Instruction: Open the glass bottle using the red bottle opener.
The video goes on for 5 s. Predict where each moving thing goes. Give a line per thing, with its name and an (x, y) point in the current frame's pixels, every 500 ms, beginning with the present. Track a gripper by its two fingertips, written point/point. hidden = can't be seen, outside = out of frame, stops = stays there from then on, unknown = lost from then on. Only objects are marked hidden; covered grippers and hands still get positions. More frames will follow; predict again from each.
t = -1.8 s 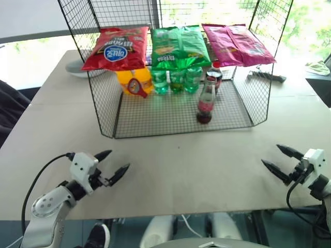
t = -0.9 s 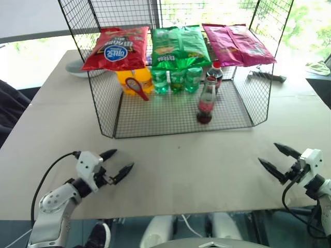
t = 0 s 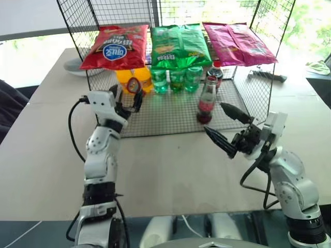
red bottle opener: (135, 87) (137, 87) (138, 84) (138, 86) (147, 92) (172, 118) (186, 135) (190, 139) (205, 134) (235, 110) (245, 101)
left gripper: (118, 84)/(141, 88) (130, 83)/(139, 82) (135, 80)/(139, 77) (133, 83)/(136, 80) (143, 89)/(146, 86) (171, 112)/(175, 112) (186, 127)/(190, 130) (187, 127)/(192, 132) (187, 122)/(193, 133) (185, 103)/(199, 117) (194, 94)/(210, 109)
right gripper: (220, 103)/(204, 127) (218, 103)/(202, 126) (218, 103)/(201, 126) (217, 101)/(200, 123) (215, 104)/(198, 125) (203, 126)/(191, 145) (194, 144)/(187, 158) (191, 150)/(188, 159) (202, 145)/(200, 149) (228, 119)/(224, 121) (236, 109)/(232, 111)

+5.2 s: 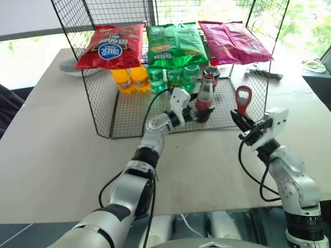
red bottle opener: (243, 101) (242, 102) (243, 100) (244, 99) (245, 98) (244, 98) (242, 99) (239, 99) (234, 99) (234, 99) (223, 102)
glass cola bottle: (204, 100) (203, 100) (200, 110) (197, 121) (194, 129) stops
red bottle cap: (208, 78) (207, 78) (203, 89) (200, 100) (197, 109) stops
left gripper: (200, 94)/(215, 107) (202, 93)/(215, 104) (199, 100)/(213, 114) (196, 107)/(211, 124) (193, 109)/(209, 130) (194, 106)/(210, 129) (196, 104)/(211, 127) (195, 105)/(211, 127) (194, 109)/(209, 128) (195, 110)/(209, 124) (196, 110)/(208, 121)
right gripper: (234, 110)/(231, 111) (234, 109)/(230, 111) (235, 108)/(231, 109) (236, 106)/(232, 108) (237, 105)/(233, 106) (236, 106)/(232, 107) (234, 106)/(230, 107) (232, 106)/(228, 107) (228, 105)/(224, 107) (228, 106)/(224, 108) (221, 107)/(217, 111)

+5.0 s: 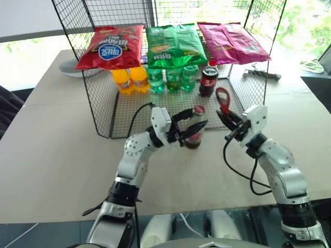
red bottle opener: (223, 102) (213, 107) (204, 111) (203, 110) (202, 109) (202, 107) (201, 106) (204, 98) (212, 92) (214, 98) (228, 107)
red bottle cap: (199, 109) (198, 109) (196, 109) (196, 109) (196, 109) (196, 109) (196, 109) (196, 106) hidden hidden (168, 132)
left gripper: (196, 110)/(208, 121) (195, 110)/(207, 121) (194, 110)/(206, 120) (193, 110)/(205, 120) (193, 110)/(204, 120) (193, 110)/(206, 120) (193, 110)/(207, 119) (194, 109)/(207, 119) (194, 108)/(207, 121) (192, 107)/(208, 127) (185, 118)/(198, 139)
right gripper: (221, 107)/(217, 111) (213, 107)/(210, 112) (208, 105)/(206, 113) (208, 103)/(206, 109) (208, 100)/(205, 104) (208, 94)/(206, 97) (206, 90)/(204, 94) (210, 84)/(208, 89) (216, 86)/(213, 94) (215, 97)/(209, 101) (226, 111)/(221, 113)

